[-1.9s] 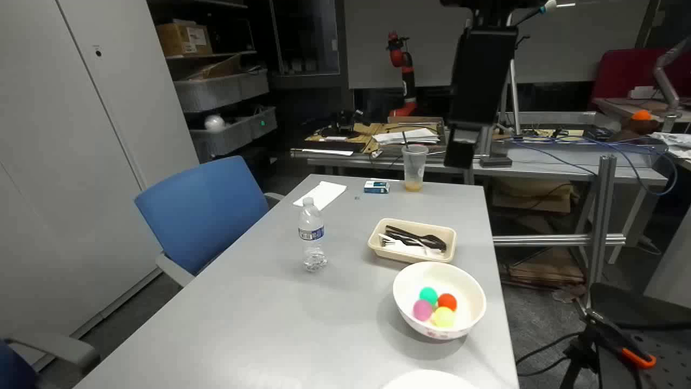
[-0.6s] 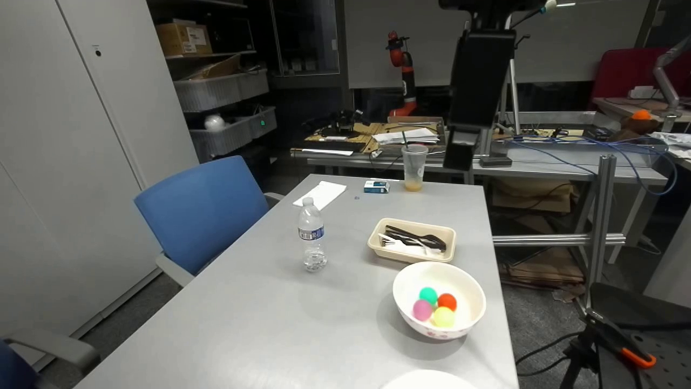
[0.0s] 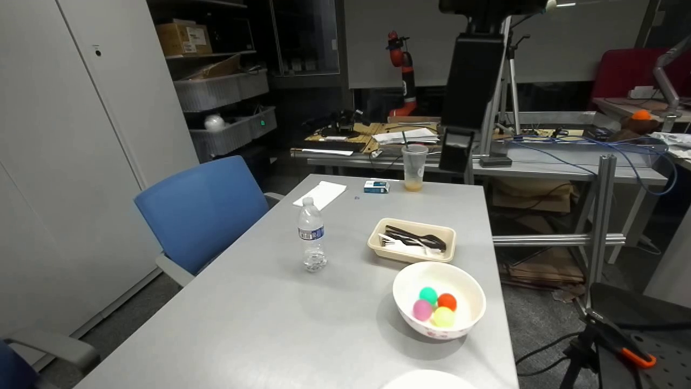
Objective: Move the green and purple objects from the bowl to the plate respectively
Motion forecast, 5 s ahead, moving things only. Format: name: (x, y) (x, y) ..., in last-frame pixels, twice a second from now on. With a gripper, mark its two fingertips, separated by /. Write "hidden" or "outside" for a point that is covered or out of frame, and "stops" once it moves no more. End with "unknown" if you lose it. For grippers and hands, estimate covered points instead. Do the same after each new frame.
gripper: (461, 131)/(451, 165) (463, 132)/(450, 165) (466, 139)/(451, 171) (481, 163)/(463, 190) (485, 167)/(466, 195) (501, 215)/(475, 249) (515, 262)/(486, 297) (515, 262)/(485, 297) (497, 256)/(465, 285) (477, 257)/(443, 278) (474, 263)/(436, 280)

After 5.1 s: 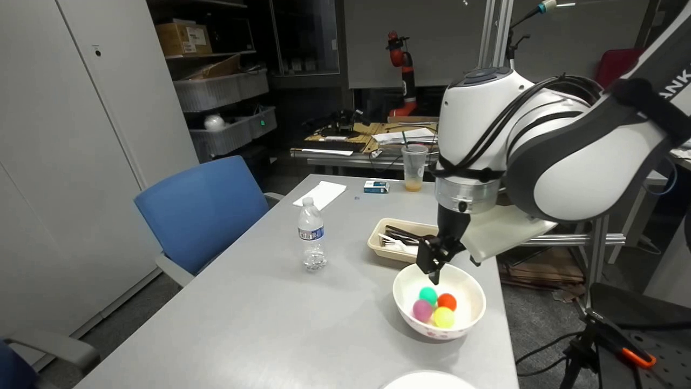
gripper: (473, 263)/(435, 280) (473, 262)/(435, 280) (472, 262)/(432, 277) (472, 262)/(432, 276) (472, 262)/(432, 276) (470, 262)/(430, 276) (461, 255)/(420, 267) (460, 253)/(418, 265) (463, 266)/(422, 278) (461, 285)/(423, 294) (447, 293)/(410, 299)

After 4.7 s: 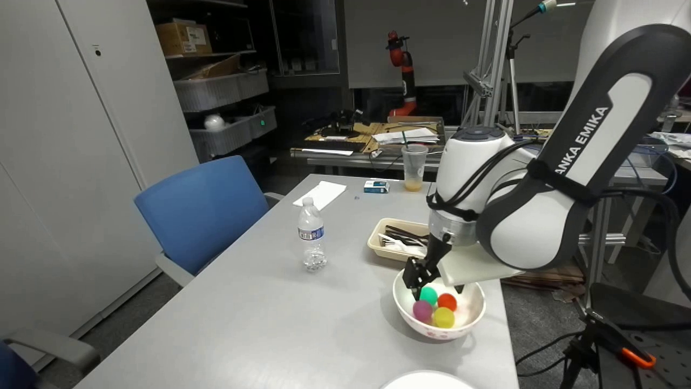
green ball: (429, 296) (427, 296) (426, 296) (424, 291) (420, 277) (414, 275) (438, 318) hidden hidden hidden hidden
purple ball: (422, 310) (422, 310) (423, 311) (423, 309) (420, 304) (421, 302) hidden hidden (429, 296) stops
red ball: (447, 303) (446, 303) (445, 303) (442, 300) (434, 295) (443, 299) (445, 302) stops
gripper: (456, 290)/(418, 297) (445, 293)/(408, 299) (435, 296)/(411, 300) (431, 295)/(415, 297) (426, 278)/(410, 280) (419, 275)/(402, 279) (436, 305)/(419, 310) (475, 377)/(458, 388) outside outside outside

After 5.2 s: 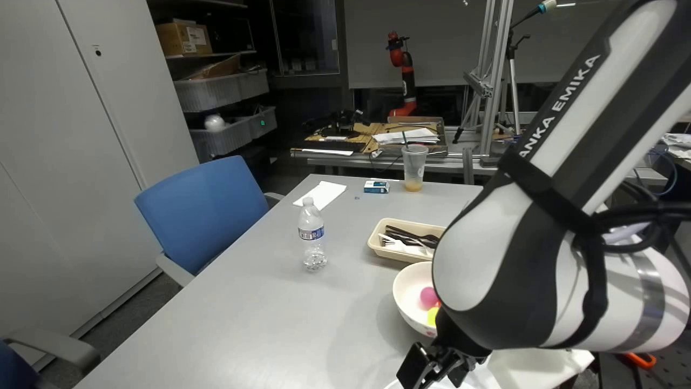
purple ball: (429, 296) hidden hidden hidden (425, 292) (425, 292) (425, 292) (425, 292) (427, 293) (424, 285) (419, 273)
gripper: (452, 382)/outside (450, 360)/(414, 383) (450, 331)/(420, 356) (454, 305)/(427, 333) (440, 282)/(414, 308) (441, 269)/(418, 293) (443, 267)/(418, 288) (445, 276)/(418, 294) (443, 283)/(416, 300) (435, 292)/(422, 300) (430, 286)/(418, 294)

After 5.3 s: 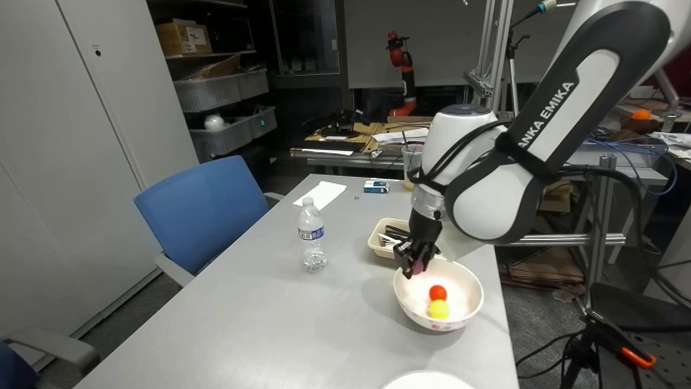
purple ball: (416, 265) (419, 285) (423, 304) (452, 357) hidden hidden hidden hidden hidden hidden hidden
red ball: (437, 293) (439, 294) (441, 295) (442, 295) (442, 295) (442, 295) (442, 295) (442, 295) (434, 292) (427, 289) (419, 285)
yellow ball: (438, 310) (438, 310) (438, 309) (438, 309) (438, 309) (438, 309) (438, 309) (438, 309) (439, 302) (441, 296) (442, 289)
white bowl: (438, 294) (438, 294) (438, 294) (438, 294) (438, 294) (438, 294) (438, 294) (438, 294) (437, 289) (436, 283) (435, 278)
gripper: (421, 270)/(408, 277) (415, 258)/(401, 265) (424, 302)/(410, 312) (457, 359)/(445, 374) outside outside (466, 387)/outside (456, 363)/outside (450, 314)/(429, 343) (443, 279)/(421, 306) (419, 225)/(393, 245)

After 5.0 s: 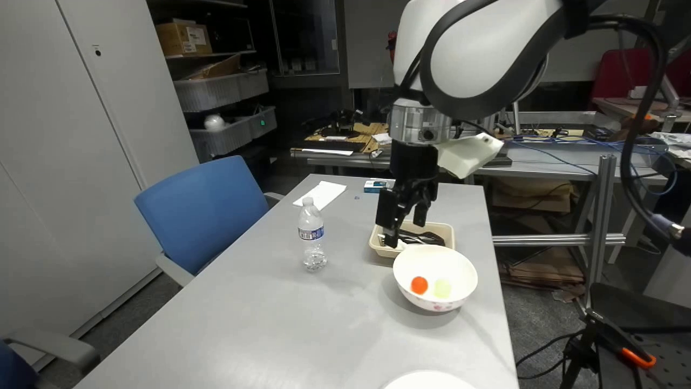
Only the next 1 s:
gripper: (419, 225)/(393, 245) (415, 200)/(388, 219) (414, 200)/(387, 219)

